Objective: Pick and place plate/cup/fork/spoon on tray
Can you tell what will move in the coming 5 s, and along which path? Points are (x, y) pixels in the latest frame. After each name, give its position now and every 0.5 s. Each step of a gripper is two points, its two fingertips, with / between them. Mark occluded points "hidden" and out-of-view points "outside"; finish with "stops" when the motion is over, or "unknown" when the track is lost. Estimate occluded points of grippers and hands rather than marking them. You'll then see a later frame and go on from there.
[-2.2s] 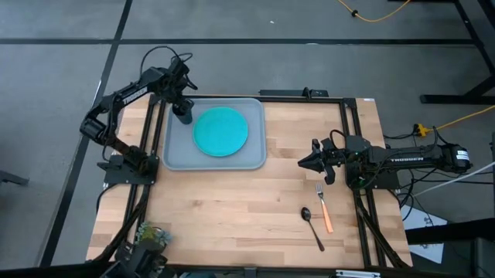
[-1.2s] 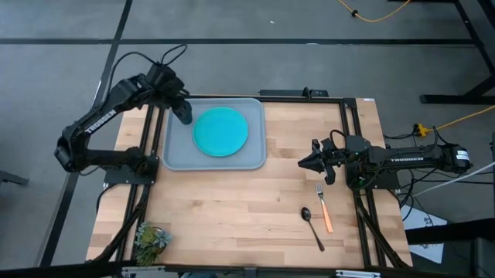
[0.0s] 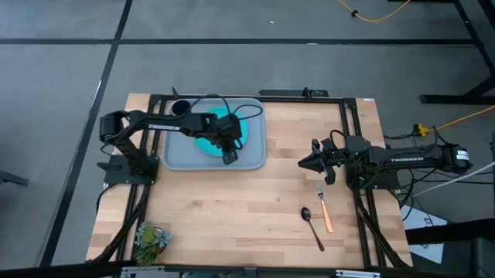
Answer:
teal round plate: (220, 131) (220, 131) (220, 131) (220, 131) (220, 131) (220, 133) (214, 139) (211, 141) stops
robot's left gripper: (234, 146)/(236, 149) (233, 139)/(234, 143) (233, 129)/(234, 133) (220, 133)/(223, 135) (215, 138)/(217, 141) (208, 145)/(210, 147) (193, 149)/(195, 151) (200, 143)/(203, 146) (200, 145)/(201, 149) (204, 168)/(204, 172) (203, 161)/(203, 166)

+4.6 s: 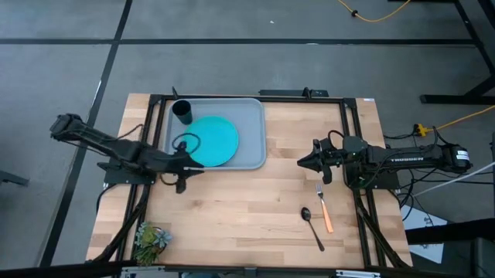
robot's left gripper: (205, 167)/(205, 171) (202, 160)/(202, 164) (200, 159)/(200, 163) (200, 160)/(200, 164) (200, 160)/(200, 164) (200, 160)/(200, 164) (201, 158)/(201, 161) (197, 148)/(198, 152) (195, 147)/(196, 151) (195, 147)/(196, 151) (196, 163)/(195, 168)

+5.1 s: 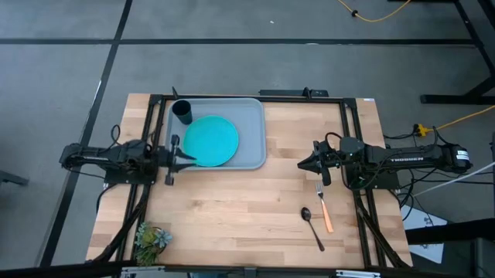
robot's right gripper: (298, 167)/(297, 165) (298, 167)/(297, 165) (298, 167)/(297, 165) (297, 159)/(297, 157) (325, 173)/(322, 171) (300, 187)/(301, 186) (308, 202)/(309, 201) (314, 206)/(316, 205) (316, 207)/(318, 205) (321, 210)/(324, 209) (325, 209)/(328, 209)

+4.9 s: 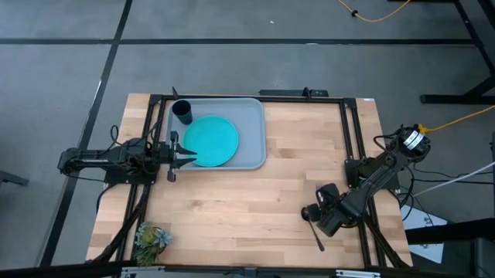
fork with orange handle: (325, 208) (325, 208) (325, 208) (321, 200) (298, 161) (261, 134) (258, 136) stops
robot's right gripper: (325, 209)/(327, 209) (322, 211)/(327, 209) (322, 210)/(327, 209) (322, 207)/(324, 207) (297, 162)/(299, 162) (256, 137)/(258, 137) (252, 137)/(254, 137) (251, 136)/(253, 136) (254, 138)/(258, 138) (254, 155)/(259, 153) (277, 204)/(282, 203)

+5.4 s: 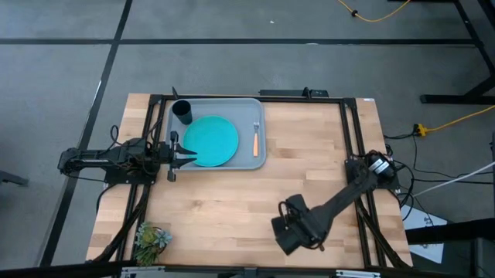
black spoon: (312, 227) (312, 227) hidden hidden hidden hidden (249, 141) (247, 135) (245, 131) (245, 134) (247, 136)
robot's right gripper: (293, 219)/(298, 218) (310, 234)/(315, 232) (308, 230)/(312, 228) (308, 229)/(312, 227) (307, 228)/(311, 227) (288, 213)/(288, 213) (252, 156)/(252, 156) (249, 131)/(249, 131) (239, 129)/(240, 129) (244, 135)/(244, 135) (248, 136)/(248, 136)

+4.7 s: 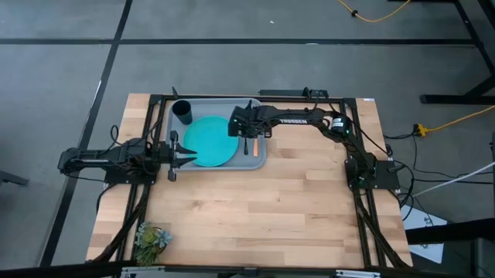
robot's right gripper: (245, 135)/(245, 135) (247, 136)/(248, 136) (248, 135)/(248, 135) (246, 135)/(250, 136) (239, 127)/(242, 127) (234, 119)/(237, 119) (234, 123)/(237, 123) (234, 127)/(237, 127) (240, 135)/(243, 135) (240, 139)/(241, 139) (239, 139)/(239, 139)

